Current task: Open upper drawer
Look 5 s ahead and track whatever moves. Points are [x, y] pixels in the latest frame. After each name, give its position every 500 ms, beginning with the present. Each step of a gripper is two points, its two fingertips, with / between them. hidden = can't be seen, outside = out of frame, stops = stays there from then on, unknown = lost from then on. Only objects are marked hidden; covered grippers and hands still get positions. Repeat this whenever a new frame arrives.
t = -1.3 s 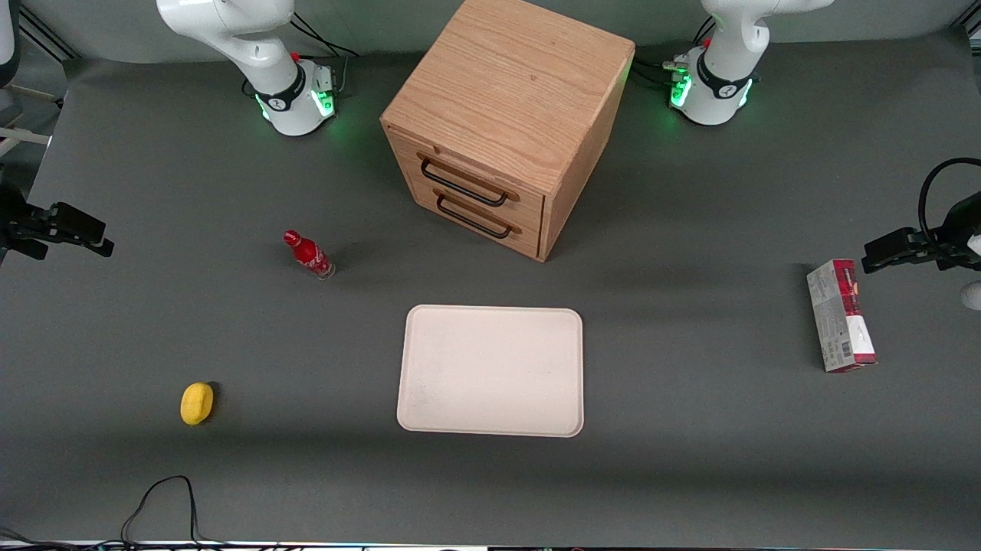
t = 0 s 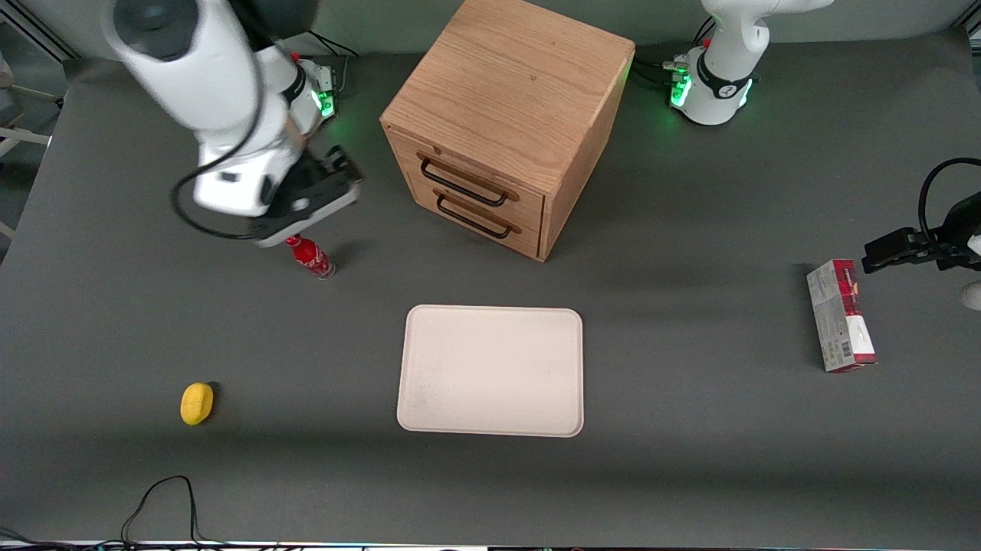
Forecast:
wooden drawer with black handle: [495, 127] [495, 127] [495, 127] [495, 127] [495, 127] [495, 127] [495, 127] [495, 127] [486, 143] [475, 162] [462, 185]
gripper: [298, 231]/[351, 201] [386, 198]/[428, 162] [407, 188]/[437, 143] [412, 195]/[441, 150] [420, 213]/[448, 171] [430, 219]/[457, 179] [432, 225]/[459, 186] [434, 230]/[461, 192] [425, 245]/[453, 207] [409, 267]/[440, 230] [387, 293]/[419, 256]

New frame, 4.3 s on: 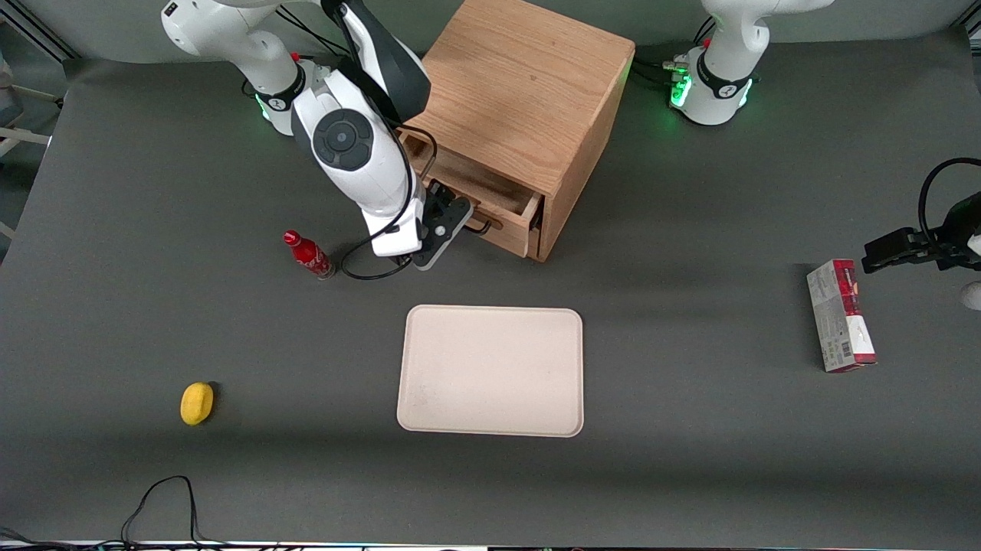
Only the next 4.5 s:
wooden drawer with black handle: [481, 152] [468, 174] [456, 196] [443, 217] [437, 227] stops
gripper: [416, 255]/[445, 218] [396, 283]/[428, 246] [382, 304]/[414, 265] [365, 324]/[398, 286] [353, 337]/[387, 300] [352, 339]/[387, 302] [324, 332]/[364, 291] [202, 300]/[263, 275] [101, 280]/[166, 270] [45, 268]/[105, 264]

